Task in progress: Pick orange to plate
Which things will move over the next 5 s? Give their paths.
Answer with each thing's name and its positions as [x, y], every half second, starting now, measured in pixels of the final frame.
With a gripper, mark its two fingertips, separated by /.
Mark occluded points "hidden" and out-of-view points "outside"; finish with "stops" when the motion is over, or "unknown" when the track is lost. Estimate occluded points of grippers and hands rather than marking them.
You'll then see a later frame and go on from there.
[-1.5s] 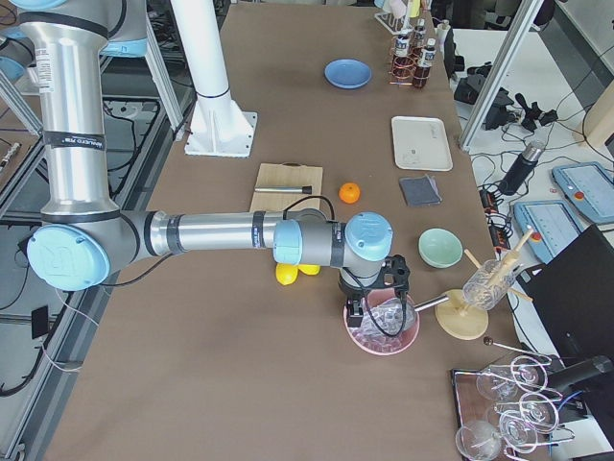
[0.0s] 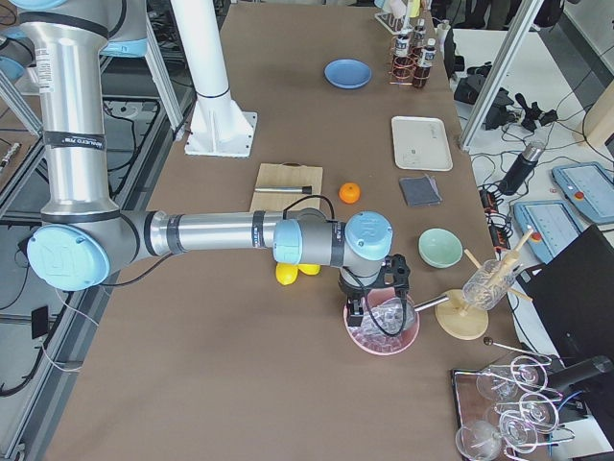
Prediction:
robot's left gripper: outside outside outside outside outside outside outside/[343, 7] [345, 29]/[343, 35] [343, 55]/[340, 60] [346, 63]/[345, 69] [346, 67]/[345, 69]

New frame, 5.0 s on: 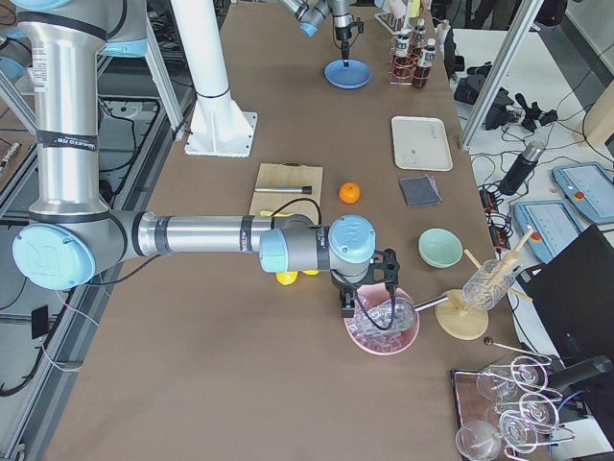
blue plate: [347, 74] [346, 76] [347, 85] [348, 96] [348, 107] [342, 122] [341, 131] [342, 137] stops
robot's left gripper: [346, 67]/[345, 69] [346, 68]/[346, 68] [354, 59]/[354, 59] [355, 70]/[355, 70] [345, 93]/[345, 93] [334, 113]/[334, 113] [335, 119]/[335, 120] [344, 110]/[347, 113] [358, 89]/[363, 93] [363, 75]/[367, 80] [362, 74]/[366, 78]
robot's right gripper: [345, 274]/[346, 308] [346, 273]/[346, 307] [347, 268]/[348, 302] [355, 242]/[353, 274] [367, 205]/[365, 233] [369, 175]/[366, 199] [366, 165]/[363, 187] [360, 167]/[357, 188] [354, 174]/[353, 194] [350, 179]/[350, 197] [349, 186]/[349, 203]

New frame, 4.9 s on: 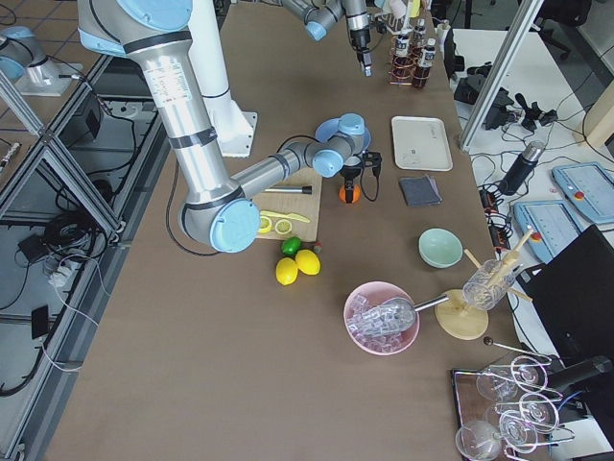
orange: [349, 193] [348, 170] [346, 147] [345, 130] [343, 133] stops
robot's left gripper: [363, 74]/[367, 78] [363, 74]/[367, 78] [370, 56]/[370, 62] [374, 45]/[373, 52] [376, 40]/[375, 47] [377, 39]/[376, 46] [376, 38]/[376, 45] [370, 37]/[369, 44] [366, 30]/[365, 38] [355, 7]/[352, 16] outside/[341, 5]
robot's right gripper: [349, 184]/[349, 202] [353, 181]/[352, 196] [353, 146]/[352, 161] [345, 123]/[344, 136] [345, 128]/[344, 140] [340, 131]/[340, 143] [349, 122]/[348, 137] [351, 109]/[350, 125] [360, 155]/[364, 174] [358, 221]/[364, 248] [344, 287]/[348, 320]

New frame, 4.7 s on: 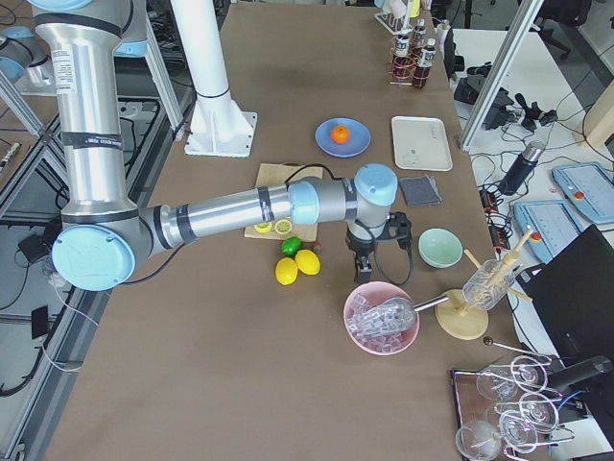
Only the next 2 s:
robot's left gripper: [348, 1]/[346, 8] outside/[340, 5] outside/[340, 0] outside outside
robot's right gripper: [352, 252]/[358, 283] [340, 300]/[342, 335] [336, 308]/[337, 344] [338, 308]/[338, 344] [341, 305]/[341, 341]

